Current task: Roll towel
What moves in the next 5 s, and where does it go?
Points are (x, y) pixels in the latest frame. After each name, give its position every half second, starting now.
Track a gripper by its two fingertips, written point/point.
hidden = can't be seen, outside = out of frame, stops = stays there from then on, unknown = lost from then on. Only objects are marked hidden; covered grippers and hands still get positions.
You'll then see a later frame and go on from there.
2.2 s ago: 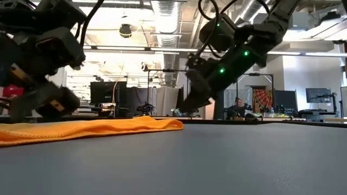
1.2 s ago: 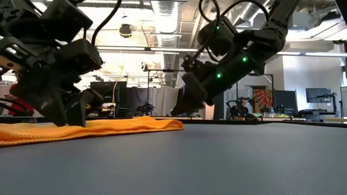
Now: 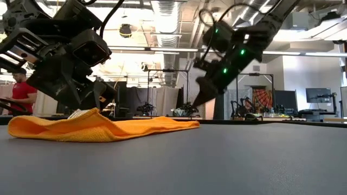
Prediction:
orange towel: (93, 128) (93, 128) (93, 128) (97, 128) (102, 128) (110, 127) (128, 127) (132, 127) (133, 127) (128, 127) (114, 128)
left gripper: (78, 111)/(94, 113) (70, 113)/(86, 113) (50, 104)/(71, 108) (42, 98)/(67, 105) (46, 101)/(70, 106) (54, 97)/(72, 102) (53, 92)/(68, 99) (58, 98)/(74, 104) (58, 129)/(78, 127) (54, 135)/(69, 129) (42, 123)/(49, 121)
right gripper: (194, 107)/(192, 105) (175, 87)/(173, 84) (143, 104)/(141, 101) (134, 121)/(131, 118) (143, 129)/(140, 124) (156, 132)/(151, 124) (161, 124)/(158, 120) (159, 119)/(157, 115) (157, 114)/(155, 110) (158, 97)/(156, 92) (166, 64)/(163, 60)

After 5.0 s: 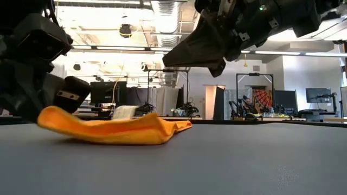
orange towel: (114, 128) (108, 129) (103, 130) (101, 130) (100, 130) (98, 130) (95, 131) (92, 132) (90, 132) (86, 130) (81, 130)
left gripper: (42, 123)/(49, 121) (26, 127)/(46, 122) (9, 130)/(43, 123) (7, 134)/(36, 126) (11, 135)/(28, 128) (10, 134)/(23, 129) (10, 133)/(17, 130) (7, 132)/(14, 129) (3, 132)/(11, 129) (3, 126)/(10, 124) (2, 126)/(8, 124)
right gripper: (166, 64)/(163, 60) (166, 68)/(163, 63) (167, 72)/(164, 67) (169, 71)/(166, 67) (162, 77)/(159, 72) (149, 90)/(145, 84) (135, 102)/(131, 96) (119, 118)/(117, 112) (113, 132)/(116, 124) (121, 141)/(127, 133) (121, 142)/(133, 139)

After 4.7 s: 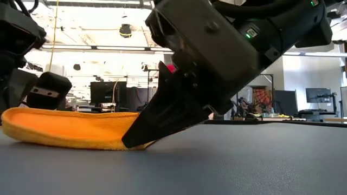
orange towel: (84, 129) (79, 131) (79, 128) (79, 128) (75, 132) (72, 135) (71, 135) (68, 139) (69, 139) (72, 138) (76, 138)
left gripper: (4, 122)/(11, 120) (0, 129)/(6, 126) (0, 129)/(6, 125) (0, 128)/(7, 122) (0, 132)/(8, 128) (0, 137)/(3, 133) (0, 138)/(0, 134) (0, 139)/(0, 135) (0, 134)/(0, 130) (0, 126)/(0, 123) (0, 115)/(0, 112)
right gripper: (125, 145)/(131, 137) (119, 141)/(134, 140) (115, 130)/(131, 132) (115, 131)/(132, 133) (112, 140)/(133, 140) (106, 149)/(131, 143) (111, 155)/(132, 144) (88, 166)/(115, 152) (92, 159)/(124, 152) (97, 147)/(131, 146) (91, 138)/(125, 137)

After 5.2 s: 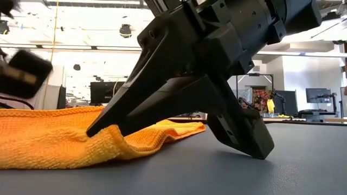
orange towel: (77, 138) (77, 134) (77, 132) (80, 131) (74, 141) (76, 140) (78, 139) (77, 141) (76, 141) (78, 141) (82, 141)
left gripper: (0, 111)/(0, 108) (0, 119)/(0, 116) (0, 127)/(0, 122) (0, 108)/(0, 105) (0, 118)/(0, 115) (0, 124)/(0, 120) (0, 129)/(0, 124) (0, 128)/(0, 123) (0, 93)/(0, 93) (0, 81)/(0, 80) (0, 98)/(0, 96)
right gripper: (89, 134)/(123, 133) (104, 129)/(132, 131) (107, 124)/(134, 126) (113, 121)/(140, 128) (118, 123)/(140, 139) (54, 121)/(73, 124) (8, 123)/(25, 115) (37, 144)/(58, 136) (40, 152)/(67, 144) (38, 136)/(62, 130) (34, 109)/(54, 106)

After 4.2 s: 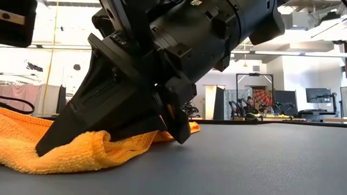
orange towel: (76, 141) (80, 141) (83, 141) (87, 141) (86, 141) (86, 141) (79, 143) (76, 145) (74, 147) stops
left gripper: (0, 70)/(0, 70) (0, 88)/(0, 86) (0, 105)/(0, 102) (0, 122)/(0, 118) (0, 124)/(0, 119) (0, 125)/(0, 120) (0, 129)/(0, 125) (0, 121)/(0, 117) (0, 110)/(0, 107) (0, 103)/(3, 99) (0, 112)/(8, 107)
right gripper: (40, 152)/(66, 144) (36, 125)/(59, 120) (33, 99)/(51, 96) (30, 72)/(43, 72) (34, 73)/(48, 71) (84, 166)/(99, 155) (87, 159)/(114, 155) (84, 161)/(115, 161) (79, 165)/(111, 167) (77, 167)/(110, 170) (77, 167)/(110, 170)

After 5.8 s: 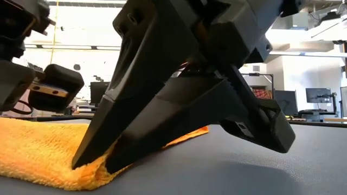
orange towel: (75, 151) (81, 145) (87, 141) (88, 139) (88, 140) (88, 140) (88, 140) (88, 140) (85, 139) (81, 139) (79, 140)
left gripper: (0, 133)/(0, 129) (0, 135)/(0, 130) (0, 134)/(8, 129) (0, 131)/(15, 127) (0, 131)/(15, 127) (0, 131)/(15, 127) (0, 131)/(15, 127) (0, 131)/(15, 127) (0, 127)/(6, 124) (0, 113)/(0, 111) (0, 84)/(0, 84)
right gripper: (74, 166)/(110, 171) (140, 117)/(162, 126) (76, 63)/(103, 74) (46, 84)/(84, 92) (43, 110)/(75, 107) (49, 119)/(82, 112) (50, 118)/(91, 112) (36, 167)/(76, 145) (43, 165)/(81, 154) (48, 158)/(85, 156) (41, 162)/(80, 160)

